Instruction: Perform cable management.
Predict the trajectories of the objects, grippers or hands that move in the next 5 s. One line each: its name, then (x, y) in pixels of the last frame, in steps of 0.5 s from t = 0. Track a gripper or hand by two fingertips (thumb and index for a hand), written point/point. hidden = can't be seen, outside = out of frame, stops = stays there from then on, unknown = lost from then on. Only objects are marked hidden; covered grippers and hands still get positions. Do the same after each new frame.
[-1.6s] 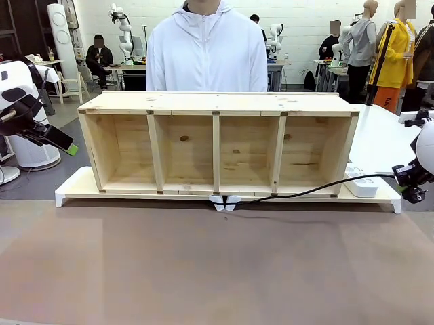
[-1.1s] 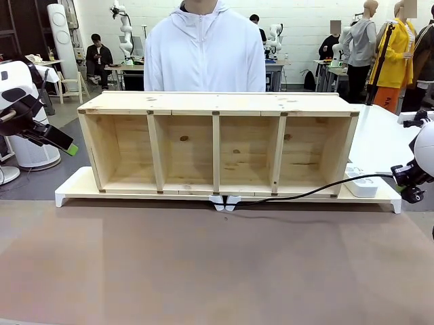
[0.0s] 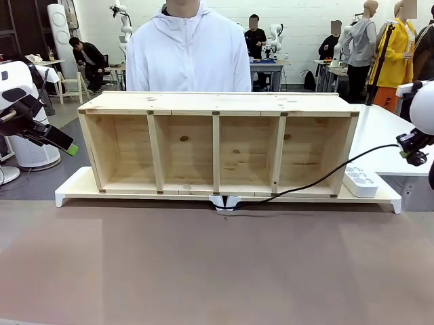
black power cable with plug: (321, 180) (319, 185) (317, 188) (317, 188) (317, 188) (317, 188) (317, 191) (313, 203) (312, 201) (318, 192) (323, 194)
right gripper: (402, 155)/(408, 156) (384, 144)/(389, 144) (372, 137)/(378, 137) (372, 137)/(377, 137) (372, 137)/(377, 137) (372, 137)/(377, 137) (371, 137)/(378, 138) (367, 139)/(385, 140) (363, 139)/(391, 140) stops
human hand: outside outside outside outside (355, 131)/(353, 141) (355, 130)/(354, 138) (354, 131)/(355, 136) (355, 141)/(357, 147) (369, 142)/(375, 151) (380, 142)/(387, 152) (395, 140)/(397, 150)

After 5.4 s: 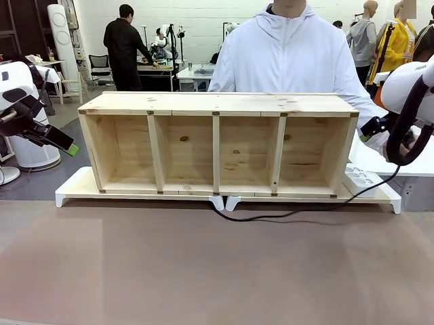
black power cable with plug: (330, 209) (339, 222) (348, 235) (349, 246) (343, 247) (338, 251) stops
human hand: (408, 140)/(409, 150) (416, 145)/(424, 158) (427, 144)/(431, 157) (408, 149)/(416, 157) (378, 157)/(389, 161) (351, 175)/(362, 175) (349, 176)/(360, 176) (349, 176)/(360, 176) (350, 167)/(357, 174) (352, 167)/(358, 173) (350, 169)/(366, 172)

